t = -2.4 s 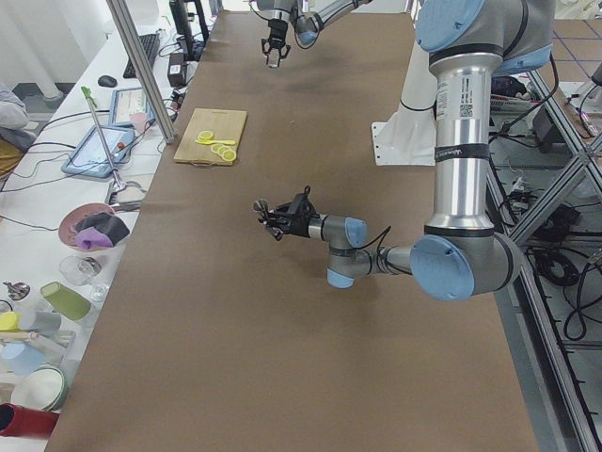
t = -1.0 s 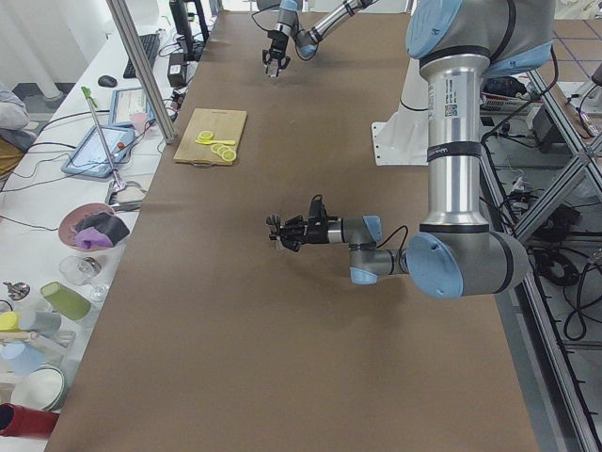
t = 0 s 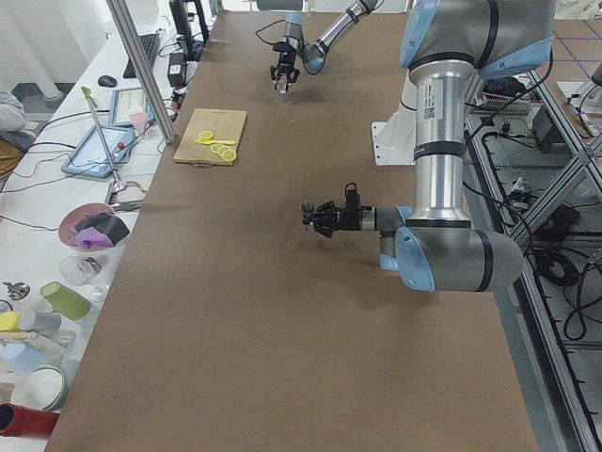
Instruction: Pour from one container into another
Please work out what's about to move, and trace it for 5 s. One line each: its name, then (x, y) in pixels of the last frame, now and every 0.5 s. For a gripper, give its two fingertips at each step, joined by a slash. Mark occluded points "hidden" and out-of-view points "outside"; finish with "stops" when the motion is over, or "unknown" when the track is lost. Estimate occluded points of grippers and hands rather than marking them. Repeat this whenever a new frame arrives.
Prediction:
steel jigger: (308, 216) (310, 219) (310, 222) (310, 224) stops
small clear glass: (282, 85) (288, 91) (289, 92) stops
robot's left gripper: (302, 221)/(303, 217) (305, 223)/(306, 219) (305, 229)/(306, 224) (305, 229)/(306, 225) (306, 231)/(307, 223) (310, 235)/(313, 216) (318, 233)/(322, 213) (322, 227)/(326, 206) (315, 229)/(319, 206) (304, 241)/(307, 217) (299, 250)/(301, 225)
robot's right gripper: (285, 95)/(276, 94) (292, 101)/(283, 101) (294, 103)/(284, 102) (294, 103)/(284, 102) (294, 104)/(285, 103) (295, 104)/(286, 104) (298, 104)/(285, 103) (300, 101)/(283, 100) (299, 91)/(281, 89) (280, 65)/(263, 61) (259, 48)/(247, 40)

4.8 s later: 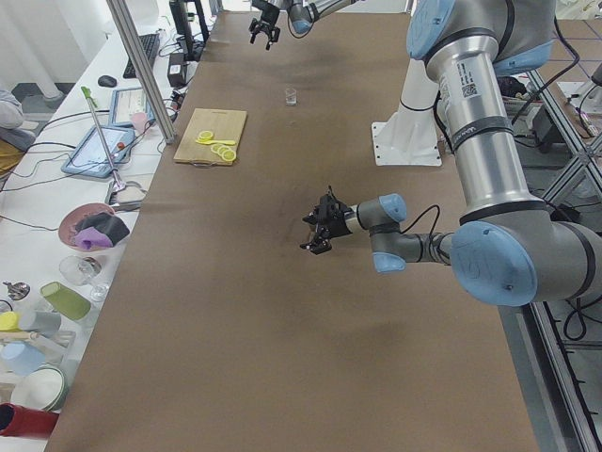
robot's left gripper: (301, 248)/(303, 223) (296, 253)/(297, 228) (289, 260)/(288, 234) (286, 273)/(283, 247) (287, 296)/(287, 267) (287, 326)/(294, 295) (278, 340)/(289, 307) (270, 340)/(283, 306) (270, 341)/(282, 306) (275, 344)/(285, 309) (276, 344)/(286, 308)
robot's right gripper: (263, 52)/(250, 45) (255, 44)/(245, 35) (257, 40)/(251, 31) (263, 38)/(261, 28) (272, 31)/(272, 22) (281, 18)/(284, 11) (281, 13)/(284, 6) (282, 12)/(286, 5) (284, 12)/(288, 5) stops

